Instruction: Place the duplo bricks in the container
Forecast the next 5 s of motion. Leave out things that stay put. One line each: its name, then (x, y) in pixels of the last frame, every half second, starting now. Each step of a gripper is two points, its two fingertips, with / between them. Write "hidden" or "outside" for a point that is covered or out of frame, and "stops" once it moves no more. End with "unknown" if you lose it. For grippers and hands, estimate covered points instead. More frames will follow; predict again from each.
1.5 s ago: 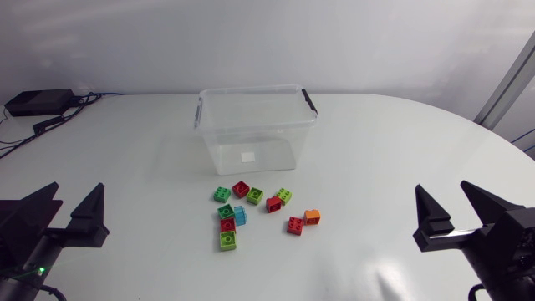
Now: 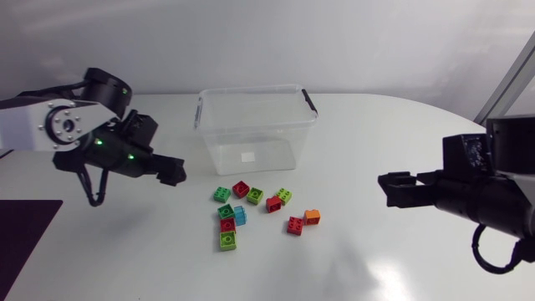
green duplo brick: (222, 194) (222, 194) (222, 194) (222, 194) hidden hidden hidden (231, 137) (234, 164) stops
orange duplo brick: (312, 217) (312, 217) (312, 217) (312, 217) hidden hidden hidden (316, 176) (310, 126) (296, 98) (283, 145)
robot's left gripper: (156, 177)/(186, 184) (200, 185)/(226, 197) (204, 189)/(228, 202) (217, 195)/(229, 201) (211, 177)/(220, 182) (196, 104)/(208, 108) (220, 104)/(231, 108) (216, 92)/(242, 101) (201, 133)/(230, 149) (204, 190)/(228, 210) (212, 214)/(235, 235)
robot's right gripper: (377, 180)/(418, 179) (343, 198)/(378, 189) (328, 206)/(361, 195) (317, 215)/(349, 203) (303, 222)/(332, 211) (305, 223)/(330, 213) (309, 216)/(321, 212) (318, 182)/(331, 178) (308, 105)/(323, 103) (291, 98)/(304, 95) (278, 104)/(304, 98)

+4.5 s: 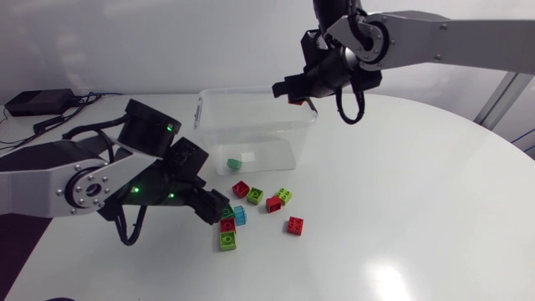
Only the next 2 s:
orange duplo brick: (296, 98) (283, 145) (282, 140) stops
robot's left gripper: (204, 190)/(228, 210) (212, 214)/(235, 235) (209, 234)/(234, 252) (218, 239)/(237, 249) (218, 237)/(229, 243)
robot's right gripper: (291, 98)/(304, 95) (278, 104)/(304, 98) (299, 129)/(334, 119) (309, 162)/(343, 150) (304, 172)/(337, 159)

